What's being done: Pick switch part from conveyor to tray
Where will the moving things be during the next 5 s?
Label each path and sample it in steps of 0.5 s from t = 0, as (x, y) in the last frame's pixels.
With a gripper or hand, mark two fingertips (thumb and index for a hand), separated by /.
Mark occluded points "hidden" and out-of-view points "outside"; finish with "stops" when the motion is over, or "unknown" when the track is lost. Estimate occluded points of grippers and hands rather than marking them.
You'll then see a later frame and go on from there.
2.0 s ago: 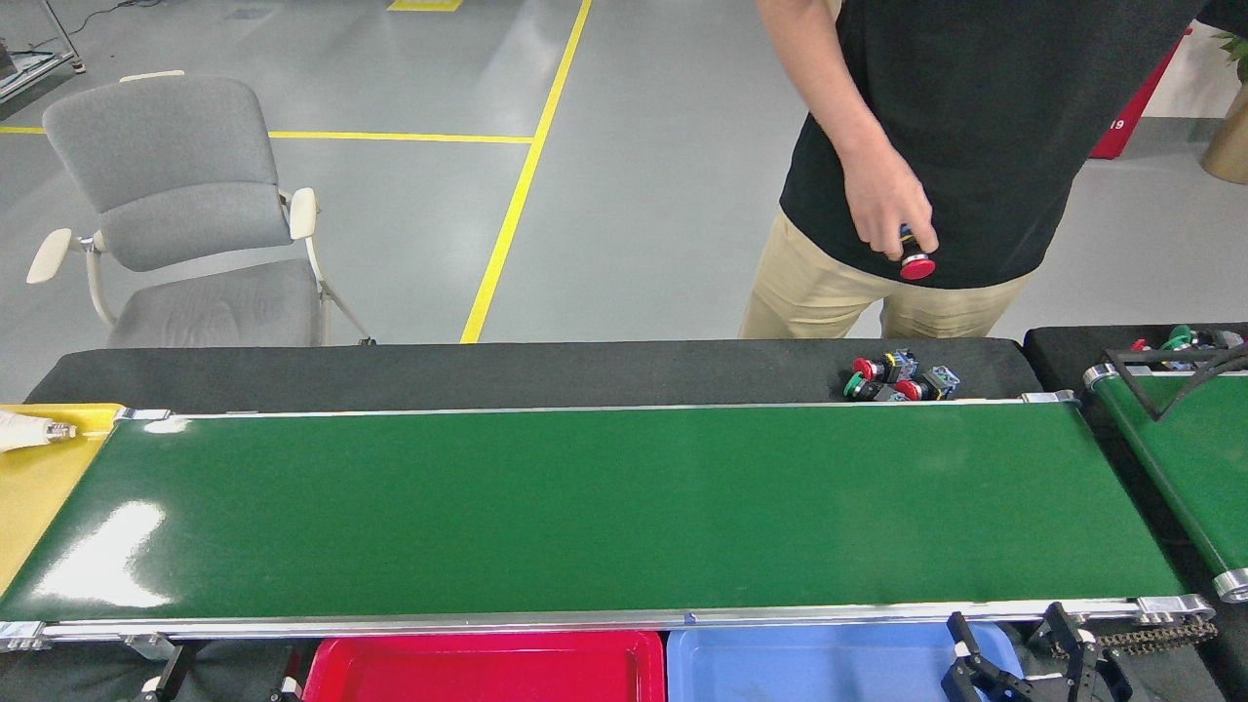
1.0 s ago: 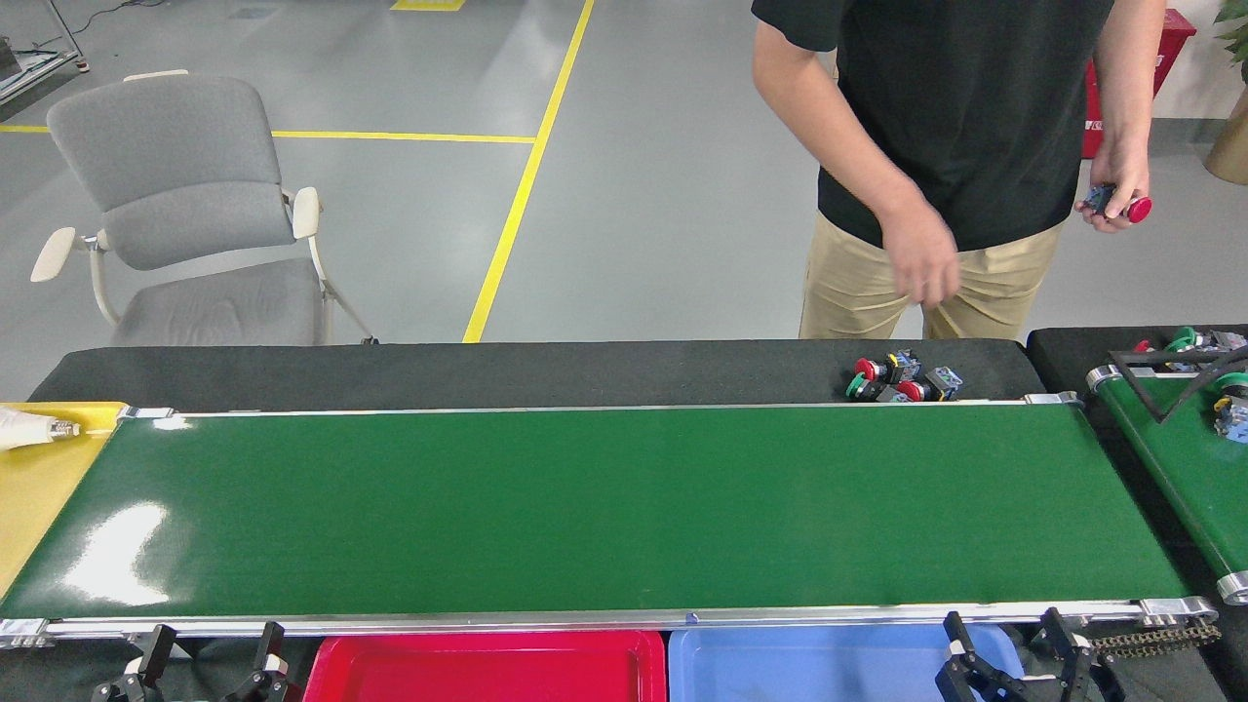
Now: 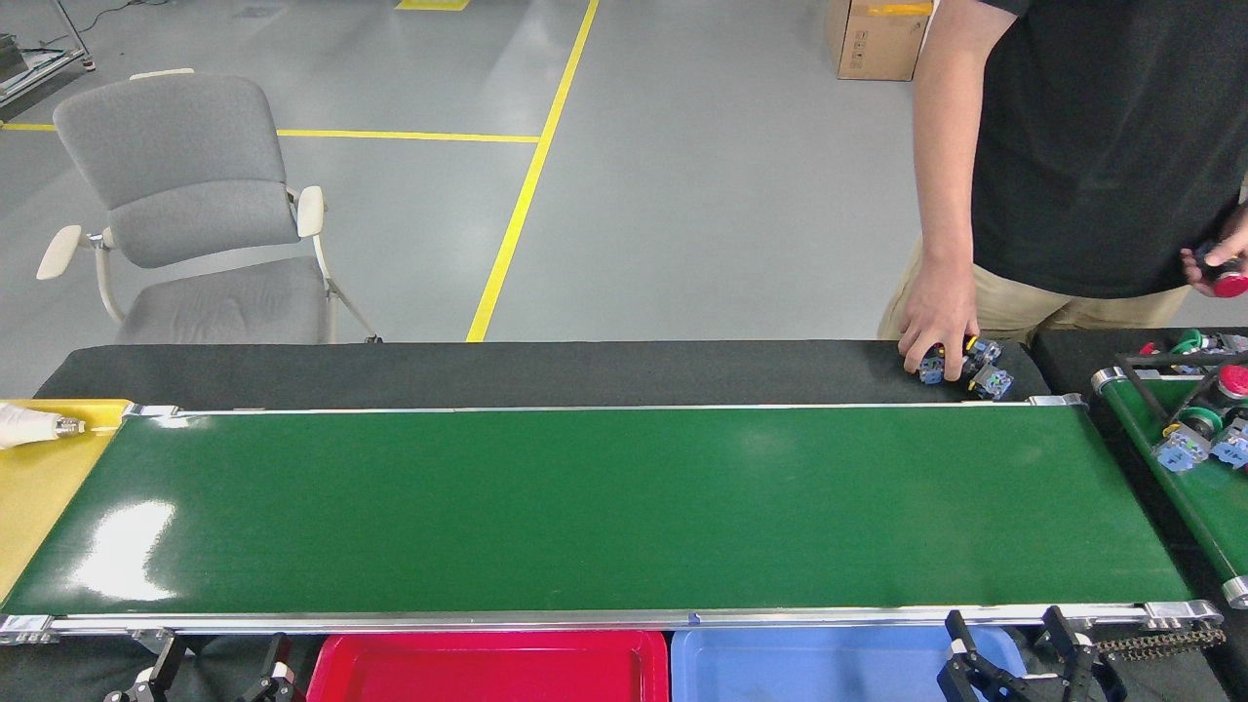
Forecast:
green push-button switch: hidden (1217, 452) (1194, 464) (1095, 499) (1022, 523) (975, 531) (940, 526) (906, 529) (695, 618) (621, 675) (618, 684)
green push-button switch: hidden hidden hidden hidden (1242, 447) (1220, 461) (1143, 500) (1076, 519) (1028, 521) (980, 521) (933, 519)
red push-button switch: hidden (1244, 489) (1214, 499) (1145, 517) (1093, 522) (1051, 526) (1015, 503) (949, 497) (881, 508) (828, 511) (781, 511)
red push-button switch: hidden hidden hidden hidden hidden (1244, 449) (1220, 459) (1157, 479) (1110, 526) (1064, 539) (1017, 537)
red push-button switch with yellow tab: (1234, 413) (1207, 415) (1184, 431) (1066, 470) (1026, 472) (990, 475) (951, 476) (906, 473) (865, 473) (820, 474) (775, 474)
red push-button switch with yellow tab: hidden hidden hidden hidden hidden hidden hidden hidden hidden (1225, 450) (1184, 452)
green push-button switch: (1189, 437) (1086, 428) (1023, 427) (986, 427) (946, 427) (910, 429) (873, 429) (833, 429) (792, 429) (749, 429) (708, 429)
red push-button switch: hidden hidden hidden hidden hidden hidden hidden (1244, 423) (1229, 442) (1148, 450) (1044, 421)
hand on the left: (973, 339)/(952, 378) (1227, 248)/(1200, 302) outside outside (1246, 312)/(1238, 331) (1215, 333)/(1203, 352) (1223, 342)/(1211, 363) (1188, 342)/(1177, 362) (1159, 338)/(1145, 355) (1194, 274)/(1155, 296) outside
hand on the right: (1209, 259)/(1186, 253) outside outside outside outside outside (1223, 331)/(1242, 347) (1210, 344)/(1241, 355) (1217, 365)/(1243, 370) outside outside
robot's right gripper: (1050, 614)/(958, 617) (1045, 591)/(954, 595) (1037, 584)/(946, 587) (1068, 587)/(975, 586) (1114, 582)/(1019, 575) (1025, 541)/(941, 544) (970, 515)/(892, 523) (896, 509)/(890, 510) (692, 550)/(653, 587) (661, 574)/(599, 642) (1038, 605)/(949, 605)

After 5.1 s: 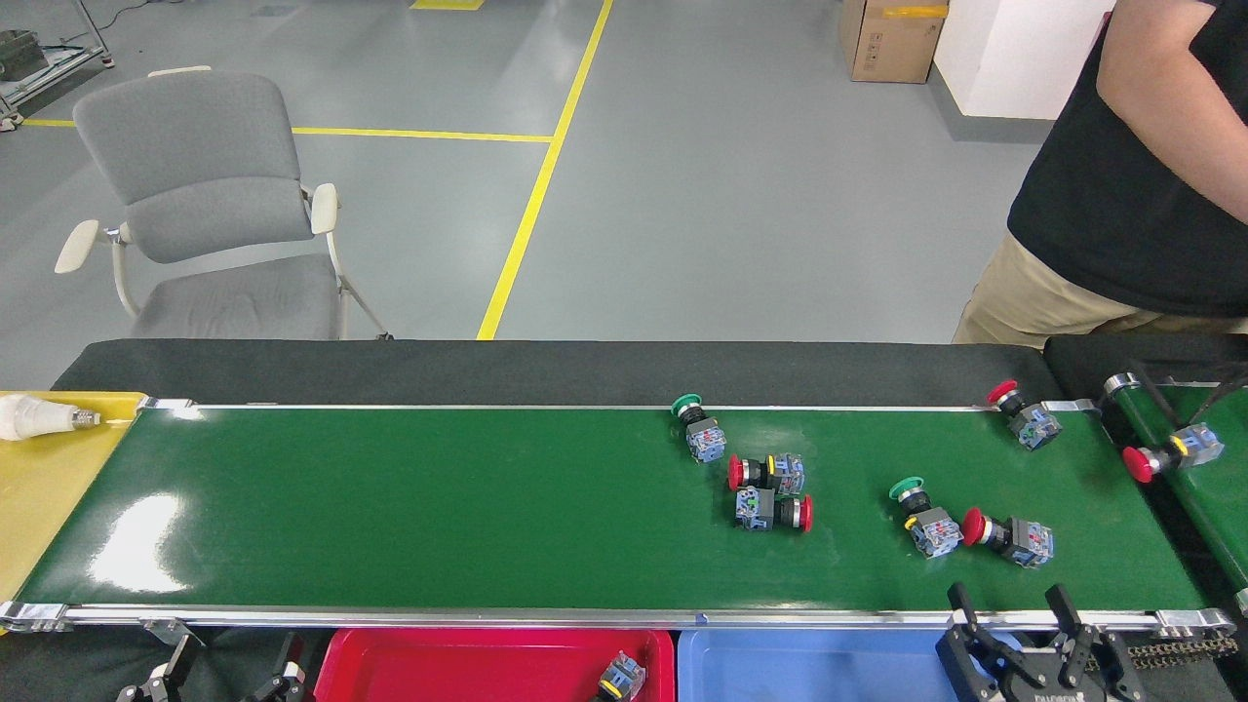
green push-button switch: (924, 519) (886, 521) (836, 519) (598, 663) (480, 675) (480, 674) (482, 671) (474, 669) (460, 667) stops
red push-button switch: (772, 511) (732, 511) (685, 509) (641, 507) (586, 508) (544, 504) (521, 495) (533, 547) (536, 645) hidden hidden
red push-button switch: (1008, 536) (969, 536) (899, 511) (856, 513) (798, 511) (750, 508) (709, 505) (642, 564) (556, 673) (527, 696) (527, 696)
red push-button switch with yellow tab: (766, 474) (728, 474) (682, 472) (639, 472) (586, 472) (543, 469) (511, 466) (472, 465) (428, 466) (387, 466) (342, 466)
red push-button switch with yellow tab: hidden (1244, 412) (1225, 444) (1214, 468) (1099, 496) (1042, 502) (1007, 505) (964, 505) (921, 505) (877, 504) (827, 503)
red push-button switch with yellow tab: (1174, 452) (1097, 499) (1052, 499) (1008, 501) (952, 495) (906, 494) (873, 495) (830, 496) (785, 497) (743, 496) (695, 493)
yellow push-button switch: hidden hidden hidden hidden (1203, 463) (1112, 476) (1044, 479) (1002, 478) (958, 480) (916, 479) (868, 477)
white circuit breaker: hidden hidden hidden hidden hidden hidden hidden (1218, 439) (1183, 456) (1139, 473) (1100, 482)
green push-button switch: (700, 429) (664, 429) (621, 427) (583, 427) (530, 427) (489, 427) (460, 425) (422, 426) (380, 427) (341, 427) (299, 428)
red push-button switch: (1024, 413) (991, 415) (947, 415) (908, 415) (855, 411) (813, 411) (784, 411) (746, 412) (704, 413) (666, 413) (622, 411)
green push-button switch with yellow tab: hidden hidden hidden (1230, 425) (1178, 432) (1087, 436) (1008, 431) (969, 431) (928, 431) (888, 430) (843, 429)
green push-button switch: hidden hidden hidden hidden (1235, 425) (1200, 434) (1158, 447) (1046, 433) (988, 433) (948, 432) (902, 431)
hand on the left: outside (1181, 305)/(1160, 317) (1159, 337)/(1141, 358) (1162, 341)/(1143, 363) (1142, 333)/(1125, 355) (1142, 334)/(1124, 356) (1149, 337)/(1132, 359) (1151, 338)/(1133, 359) (1148, 339)/(1131, 359) stops
robot's left gripper: (198, 639)/(295, 639) (201, 639)/(297, 639) (205, 631)/(300, 632) (313, 556)/(398, 572) (526, 499)/(597, 530) (489, 499)/(558, 519) (507, 495)/(528, 500) (518, 532)/(531, 535) (494, 639)/(561, 690) (274, 629)/(361, 629) (288, 510)/(371, 511)
robot's right gripper: (1052, 592)/(960, 590) (928, 540)/(844, 546) (840, 510)/(834, 511) (636, 592)/(585, 678) (935, 617)/(853, 628) (840, 504)/(761, 524) (706, 503)/(698, 506) (632, 563)/(607, 584) (615, 624)/outside (916, 596)/(843, 613) (948, 531)/(861, 537)

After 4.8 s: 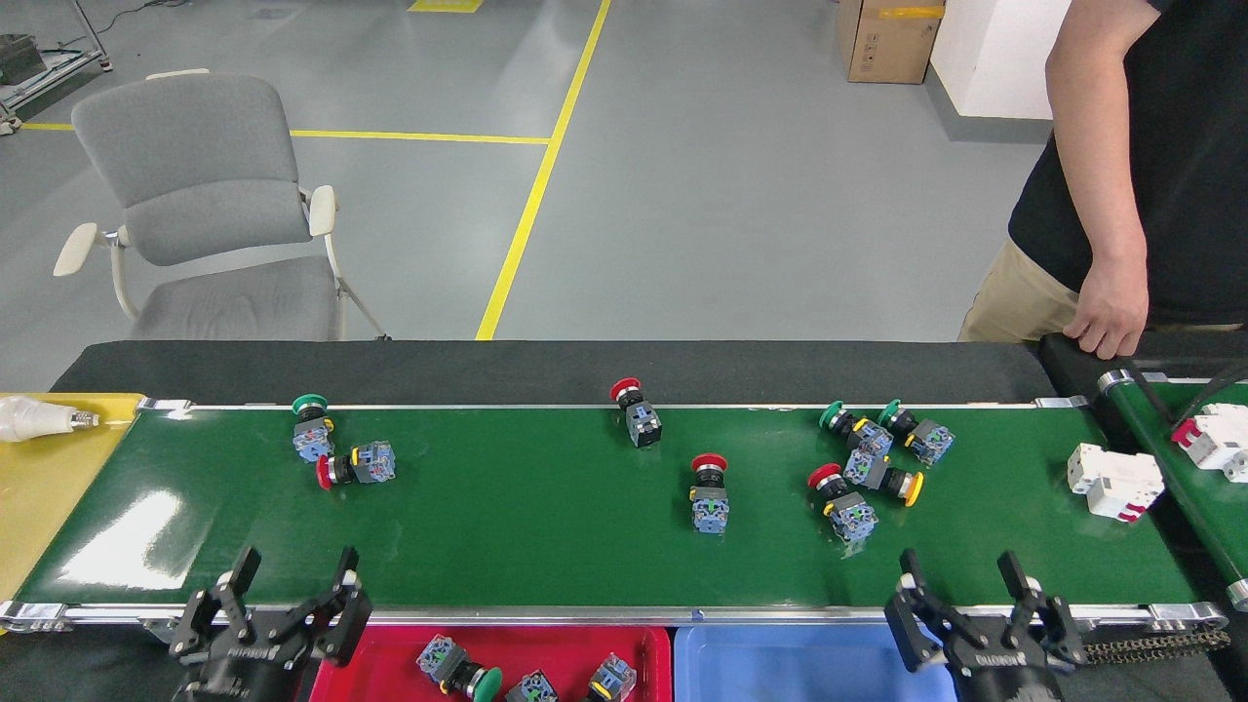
red push-button switch with yellow tab: (357, 466) (316, 466) (275, 463) (256, 461) (413, 587) hidden hidden hidden hidden hidden hidden
red push-button switch with yellow tab: (842, 503) (793, 505) (705, 515) (635, 619) (609, 685) stops
red push-button switch with yellow tab: (710, 493) (668, 493) (624, 493) (579, 493) (536, 496) (491, 497) (454, 495) (411, 495) (354, 499) (360, 536) (467, 653)
yellow push-button switch: (883, 478) (843, 476) (808, 474) (767, 474) (725, 475) (682, 476) (645, 475) (603, 475) (548, 476) (507, 477) (471, 476)
white circuit breaker: (1115, 482) (1074, 481) (1029, 480) (985, 480) (945, 482) (904, 484) (866, 474) (836, 447) (922, 623) (950, 686) (950, 690)
white circuit breaker: (1221, 441) (1192, 454) (1145, 463) (1102, 471) (1066, 477) (1026, 480) (988, 480) (945, 480) (888, 476) (848, 477) (812, 479)
green push-button switch: (312, 427) (275, 429) (236, 429) (198, 430) (159, 431) (115, 437) (87, 452) (77, 461) (60, 470) (62, 469) (72, 463)
red push-button switch: (636, 411) (599, 411) (558, 411) (519, 413) (480, 415) (439, 414) (406, 412) (368, 413) (314, 417) (276, 416) (247, 414)
green push-button switch with yellow tab: (856, 429) (819, 429) (777, 427) (735, 427) (696, 428) (656, 429) (621, 428) (581, 429) (528, 431) (487, 431) (455, 431)
green push-button switch: (917, 431) (877, 431) (835, 429) (794, 429) (755, 431) (714, 433) (679, 432) (639, 431) (587, 433) (547, 433) (513, 433)
robot's left gripper: (254, 571)/(343, 571) (291, 475)/(368, 472) (236, 478)/(314, 465) (236, 453)/(280, 441) (385, 531)/(414, 544) (478, 632)/(546, 691) (238, 634)/(331, 636) (301, 527)/(386, 534) (315, 503)/(391, 507) (340, 512)/(340, 512) (459, 666)/outside
robot's right gripper: (1004, 577)/(916, 573) (836, 504)/(778, 512) (762, 506)/(760, 507) (590, 601)/(543, 693) (928, 596)/(841, 604) (955, 530)/(867, 528) (891, 473)/(825, 473) (845, 451)/(829, 451) (975, 633)/(899, 667) (1001, 615)/(911, 622) (852, 510)/(772, 530)

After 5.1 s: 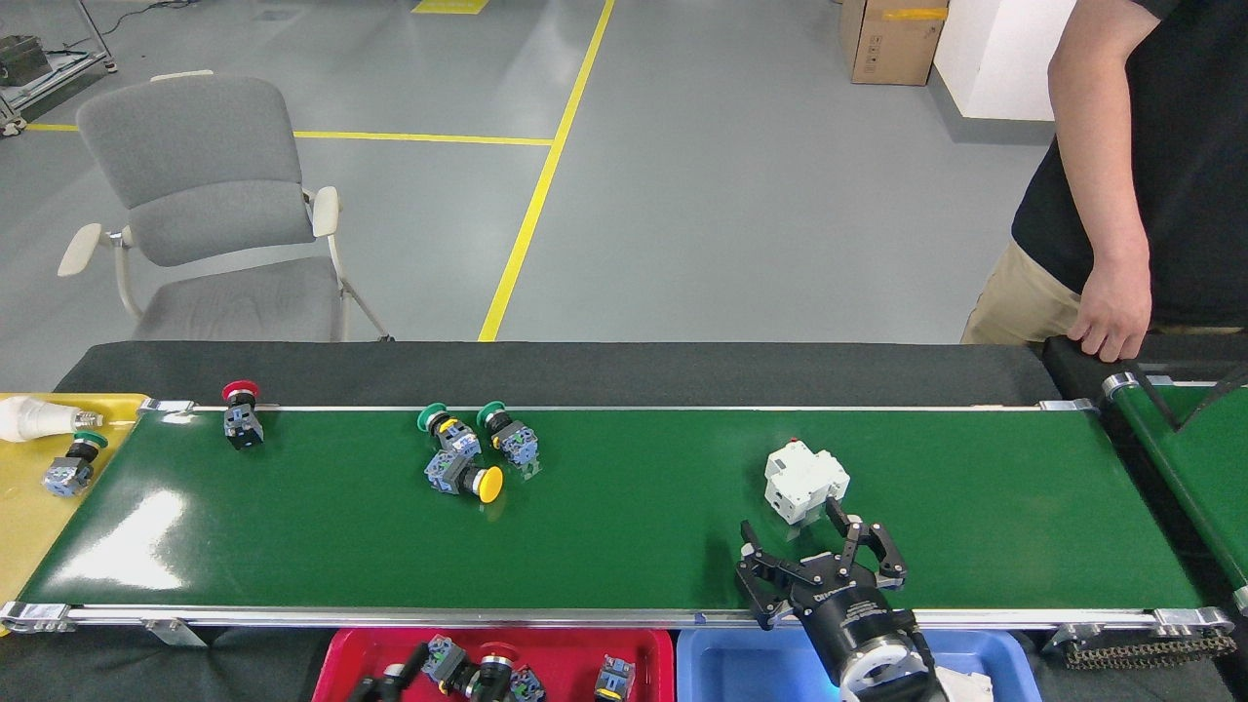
green push-button switch: (458, 669) (410, 653) (411, 647) (409, 649) (400, 653) stops
red push-button switch: (519, 692) (482, 698) (486, 696) (484, 697) (478, 698) (478, 698) hidden (478, 698) stops
red push-button switch with yellow tab: (491, 679) (419, 696) (423, 688) (420, 690) stops
yellow push-button switch: (464, 476) (424, 474) (388, 470) (342, 471) (292, 476) (289, 487) (508, 665) (571, 663) stops
white circuit breaker: (805, 480) (765, 475) (715, 444) (734, 466) (816, 593) (809, 692) stops
green push-button switch: (74, 462) (74, 462) (84, 458) (76, 461) (51, 472) stops
red push-button switch: (242, 413) (206, 411) (177, 409) (137, 415) (95, 441) (92, 443) (92, 443) (91, 443) (88, 444) (84, 446) (77, 448)
green push-button switch with yellow tab: (449, 431) (412, 429) (378, 427) (336, 429) (287, 435) (250, 433) (206, 433) (168, 433) (137, 431) (97, 434) (87, 440)
green push-button switch: (507, 433) (471, 433) (436, 429) (393, 430) (346, 435) (309, 435) (261, 437) (223, 437) (192, 437) (147, 437) (127, 440)
hand on the left: (1145, 337)/(1129, 359) (1145, 337)/(1129, 359) (1145, 339)/(1129, 361) (1138, 336)/(1122, 357) (1123, 329)/(1108, 351) (1121, 328)/(1110, 349) (903, 262)/(881, 270) (739, 170)/(728, 184) (646, 182)/(640, 190) (456, 232)/(448, 238) (271, 302)/(260, 311)
hand on the right: outside outside outside outside outside outside (1109, 273)/(1119, 288) (896, 259)/(904, 270) (727, 288)/(735, 300) (569, 316)/(580, 329) (505, 301)/(527, 315)
robot's left gripper: (430, 653)/(510, 685) (236, 606)/(330, 601) (333, 498)/(416, 495) (338, 486)/(415, 478) (264, 472)/(318, 459) (292, 484)/(307, 481) (416, 624)/(489, 664) (165, 621)/(264, 616) (174, 628)/(271, 626) (166, 611)/(263, 613) (148, 613)/(246, 615)
robot's right gripper: (828, 505)/(750, 527) (802, 479)/(727, 497) (718, 443)/(706, 446) (702, 379)/(697, 381) (853, 624)/(798, 684) (952, 591)/(870, 608) (1086, 619)/(987, 615) (1071, 606)/(975, 607) stops

